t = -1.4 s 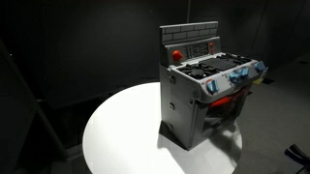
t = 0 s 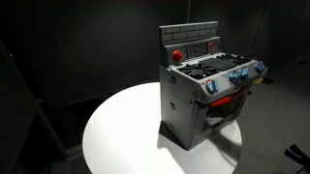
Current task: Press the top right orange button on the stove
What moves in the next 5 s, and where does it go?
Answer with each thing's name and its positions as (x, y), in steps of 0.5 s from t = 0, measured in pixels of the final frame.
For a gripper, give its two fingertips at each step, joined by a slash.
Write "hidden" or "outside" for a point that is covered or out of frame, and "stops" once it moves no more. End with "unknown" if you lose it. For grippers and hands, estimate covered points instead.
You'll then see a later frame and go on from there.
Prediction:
black robot gripper: outside (290, 26)/(305, 22) (262, 33)/(279, 29) (240, 38)/(258, 35) (226, 41)/(243, 38) (218, 43)/(235, 40) (215, 43)/(231, 40) (214, 45)/(230, 41) (213, 45)/(230, 42) (213, 45)/(230, 41) (219, 43)/(237, 40)

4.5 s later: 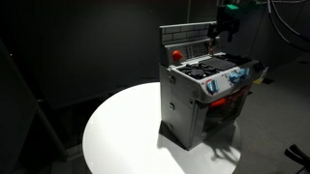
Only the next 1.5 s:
black robot gripper: (213, 45)/(230, 42) (219, 43)/(236, 40) (230, 41)/(249, 37) (246, 41)/(266, 36)

